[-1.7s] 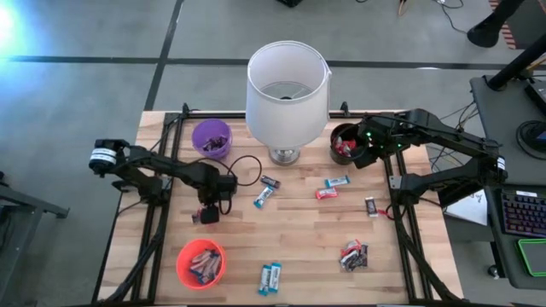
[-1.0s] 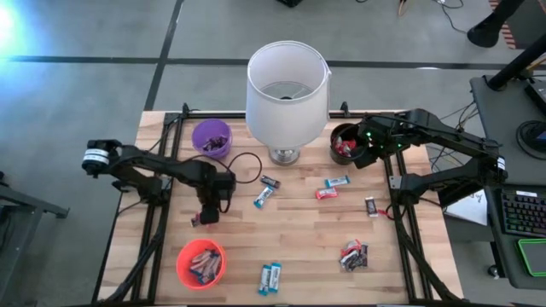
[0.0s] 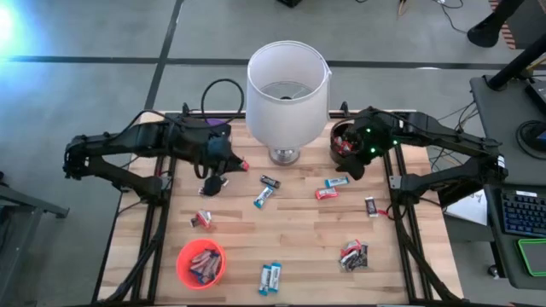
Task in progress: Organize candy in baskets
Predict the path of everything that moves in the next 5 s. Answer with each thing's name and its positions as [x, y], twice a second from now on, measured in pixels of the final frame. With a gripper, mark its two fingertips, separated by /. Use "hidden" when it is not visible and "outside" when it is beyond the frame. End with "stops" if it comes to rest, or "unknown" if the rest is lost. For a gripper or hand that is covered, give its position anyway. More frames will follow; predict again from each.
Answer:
red candy bar: [244, 165] [258, 159] [272, 153] [274, 152] [273, 153] [269, 153] [265, 162] [263, 176] [266, 179] stops
robot's left gripper: [247, 167]/[247, 168] [265, 159]/[265, 160] [277, 154]/[277, 155] [276, 152]/[276, 153] [276, 155]/[275, 156] [273, 154]/[272, 155] [267, 165]/[266, 166] [263, 179]/[263, 180] [266, 181]/[265, 182] stops
robot's right gripper: [337, 170]/[339, 166] [310, 165]/[308, 158] [286, 161]/[285, 153] [289, 171]/[288, 163] [296, 191]/[294, 183] [281, 199]/[279, 192] [283, 183]/[282, 171] [278, 183]/[276, 168] [270, 187]/[268, 172] [266, 189]/[264, 177] [265, 188]/[265, 187]

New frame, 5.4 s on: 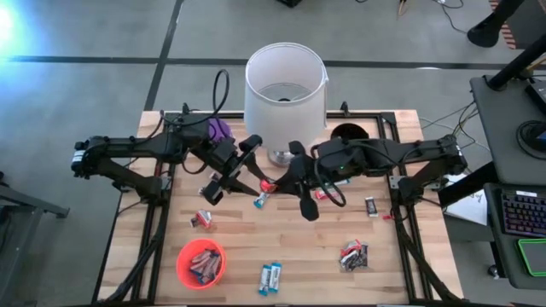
red candy bar: [268, 186] [289, 184] hidden hidden hidden [351, 121] [350, 127] [347, 147] stops
robot's left gripper: [268, 183]/[260, 193] [265, 182]/[259, 192] [254, 179]/[252, 188] [248, 179]/[246, 188] [245, 180]/[244, 188] [245, 176]/[244, 185] [239, 175]/[239, 183] [238, 175]/[238, 183] [223, 175]/[225, 185] [205, 191]/[207, 202] [209, 199]/[208, 210]
robot's right gripper: [270, 190]/[270, 189] [299, 189]/[299, 189] [321, 185]/[322, 185] [337, 168]/[337, 168] [355, 140]/[355, 140] [361, 128]/[362, 127] [361, 128]/[361, 127] [361, 124]/[367, 118] stops

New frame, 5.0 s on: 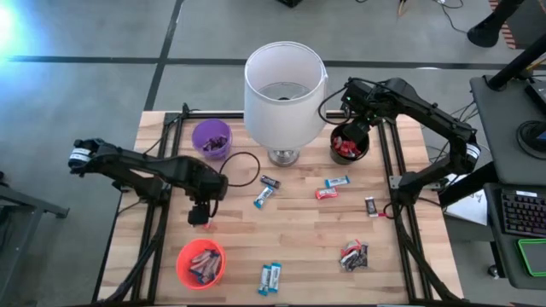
red and white candy bar: [203, 219] [203, 219] [203, 219] [203, 219] [204, 219] [210, 218] stops
robot's left gripper: [209, 199]/[208, 210] [207, 210]/[205, 221] [203, 211]/[201, 222] [205, 213]/[203, 223] [202, 213]/[201, 222] [207, 219]/[207, 219] [211, 210]/[211, 210] [213, 204]/[213, 204] [210, 214]/[210, 214] stops
robot's right gripper: [361, 125]/[367, 118] [361, 125]/[367, 119] [361, 125]/[367, 119] [360, 124]/[367, 118] [360, 124]/[367, 118] [360, 124]/[367, 118] [362, 117]/[368, 112] [367, 115]/[372, 111] stops

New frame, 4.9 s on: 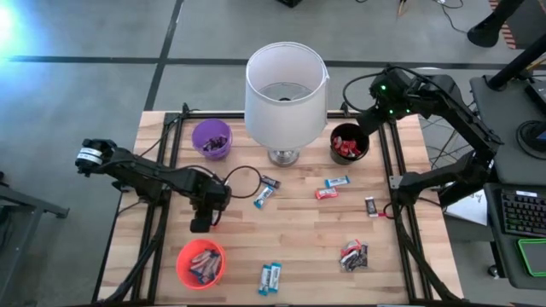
red and white candy bar: [213, 219] [213, 218] [216, 217] [226, 215] [235, 210] [242, 209] [247, 206] [250, 206] [255, 202] stops
robot's left gripper: [209, 215]/[209, 217] [209, 216]/[209, 216] [212, 213]/[212, 213] [223, 211]/[223, 211] [230, 207]/[230, 207] [238, 205]/[238, 205] [241, 201]/[241, 201] [245, 200]/[245, 200] [251, 198]/[251, 198] stops
robot's right gripper: [368, 116]/[374, 113] [369, 116]/[374, 113] [368, 117]/[373, 113] [356, 138]/[360, 133] [345, 162]/[350, 155] [311, 186]/[314, 175] [277, 207]/[279, 194] [263, 203]/[265, 190] [260, 205]/[262, 193] [255, 208]/[258, 195] [256, 201]/[257, 199]

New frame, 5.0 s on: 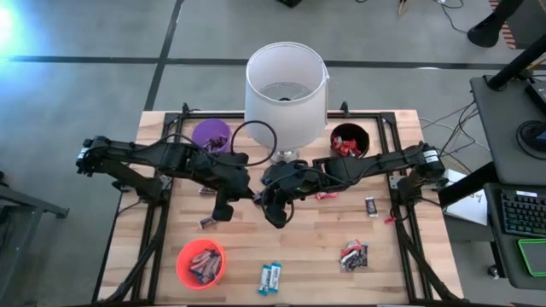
red and white candy bar: [258, 200] [258, 200] [276, 194] hidden hidden hidden hidden hidden hidden hidden [346, 150]
robot's left gripper: [254, 196]/[254, 196] [254, 197]/[254, 197] [254, 193]/[252, 201] [256, 184]/[254, 192] [249, 183]/[248, 192] [244, 170]/[244, 178] [232, 165]/[234, 173] [227, 163]/[230, 171] [222, 170]/[224, 178] [221, 174]/[223, 182] [216, 177]/[219, 184]
robot's right gripper: [256, 201]/[257, 199] [258, 201]/[258, 201] [279, 199]/[279, 199] [322, 187]/[322, 186] [339, 169]/[339, 169] [349, 143]/[349, 143] [348, 136]/[348, 136] [350, 138]/[350, 137] [348, 134]/[348, 134] [351, 131]/[351, 130] [352, 138]/[357, 132]

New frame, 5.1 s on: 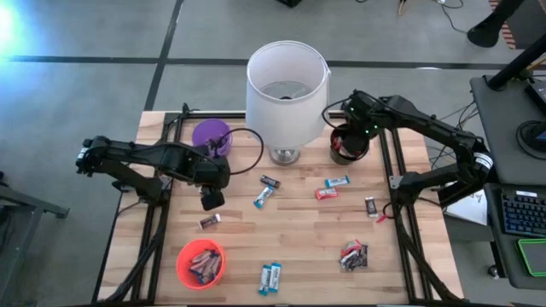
robot's left gripper: [216, 177]/[218, 184] [207, 176]/[210, 183] [206, 181]/[209, 188] stops
robot's right gripper: [353, 139]/[359, 133] [374, 151]/[381, 146] [377, 156]/[384, 152] [372, 173]/[380, 170] [369, 189]/[378, 185] [365, 193]/[375, 189] [366, 197]/[373, 191] [363, 199]/[371, 194] [365, 204]/[373, 199] [366, 207]/[376, 202] [367, 209]/[377, 204]

